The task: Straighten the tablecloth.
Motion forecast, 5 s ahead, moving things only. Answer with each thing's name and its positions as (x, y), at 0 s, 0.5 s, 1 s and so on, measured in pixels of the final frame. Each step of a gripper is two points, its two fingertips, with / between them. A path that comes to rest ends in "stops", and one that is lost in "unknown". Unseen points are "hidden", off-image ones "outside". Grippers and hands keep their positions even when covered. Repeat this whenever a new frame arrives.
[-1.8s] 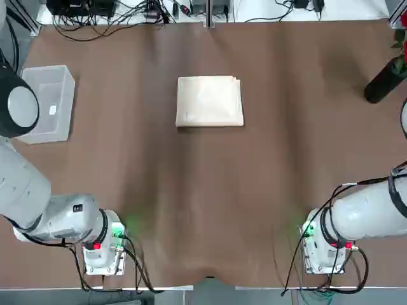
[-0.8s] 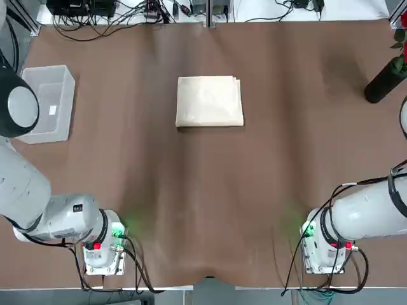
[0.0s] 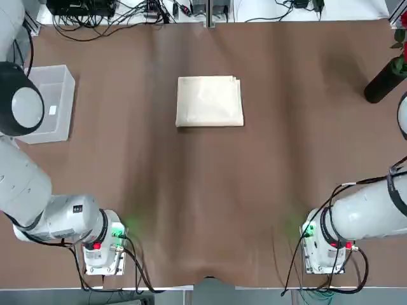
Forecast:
left gripper: outside outside (95, 15)/(116, 17) (108, 25)/(128, 27) (129, 44)/(147, 46) (146, 61)/(162, 63) (155, 72)/(170, 75) (161, 79)/(177, 82) (167, 83)/(181, 85) (171, 85)/(184, 87) (176, 87)/(186, 88)
right gripper: outside outside outside (273, 23)/(275, 23) (256, 39)/(258, 39) (241, 67)/(243, 67) (238, 80)/(240, 80) (235, 82)/(237, 82) stops

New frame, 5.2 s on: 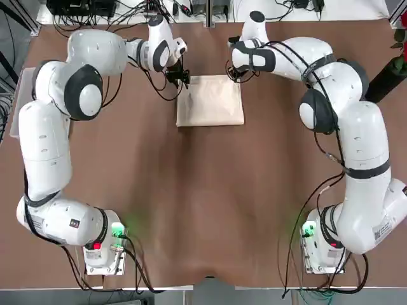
cream tablecloth: (210, 101) (210, 101) (210, 101) (210, 102) (210, 106) (210, 109) (210, 111) (212, 116) (214, 122) (215, 130) (215, 136)
left gripper: (177, 88)/(188, 88) (181, 88)/(187, 88) (183, 88)/(186, 89) (184, 92)/(186, 92) (186, 103)/(188, 103) (192, 116)/(194, 116) (197, 133)/(199, 133) (198, 149)/(199, 149) (196, 160)/(198, 160) (192, 169)/(196, 172) (188, 171)/(198, 181)

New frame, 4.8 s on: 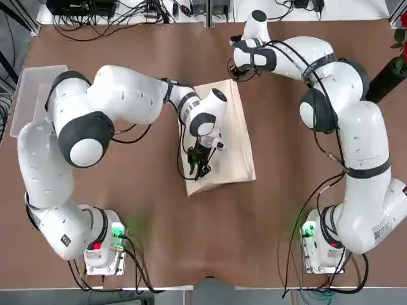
left gripper: (190, 175)/(196, 180) (186, 166)/(200, 182) (176, 105)/(194, 116) (148, 59)/(168, 66) outside outside outside outside outside outside outside
right gripper: (235, 81)/(237, 81) (235, 81)/(237, 81) (233, 80)/(237, 80) (239, 65)/(249, 64) (245, 60)/(259, 59) (250, 61)/(264, 62) (249, 71)/(262, 73) (243, 94)/(253, 97) (237, 106)/(246, 110) (236, 110)/(245, 115) (235, 112)/(244, 118)

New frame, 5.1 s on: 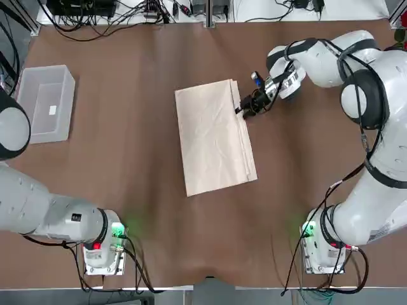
cream tablecloth: (215, 137) (215, 137) (215, 137) (215, 137) (215, 137) (215, 137) (219, 132) (226, 125) (234, 116) (240, 114) (248, 111)
right gripper: (235, 112)/(244, 118) (234, 113)/(243, 119) (233, 113)/(242, 118) (232, 114)/(241, 118) (231, 115)/(241, 118) (231, 119)/(236, 119) (236, 116)/(240, 115) (244, 110)/(247, 109) (253, 102)/(256, 101) (258, 98)/(261, 98) (267, 95)/(270, 94)

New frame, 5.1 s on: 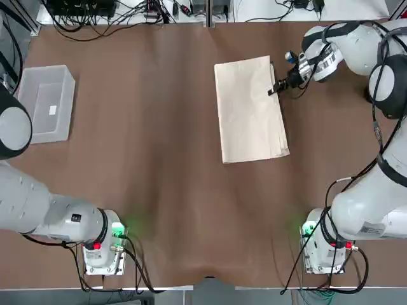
right gripper: (268, 94)/(272, 93) (270, 93)/(273, 92) (272, 92)/(275, 91) (274, 91)/(277, 90) (275, 90)/(280, 90) (277, 90)/(283, 91) (277, 90)/(284, 92) (274, 93)/(281, 95) stops

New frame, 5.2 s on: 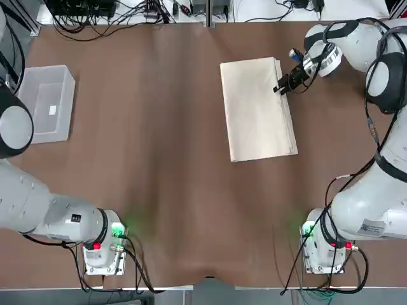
cream tablecloth: (258, 110) (258, 110) (258, 110) (258, 110) (258, 109) (258, 109) (257, 108) (254, 107) (248, 108) (244, 109) (244, 110)
right gripper: (274, 91)/(281, 94) (274, 92)/(280, 93) (274, 92)/(278, 92) (271, 91)/(274, 90) (264, 86)/(267, 85) (257, 81)/(259, 81) (242, 76)/(243, 77) (220, 71)/(222, 73) (206, 70)/(207, 72) (196, 70)/(197, 71) (193, 65)/(195, 69)

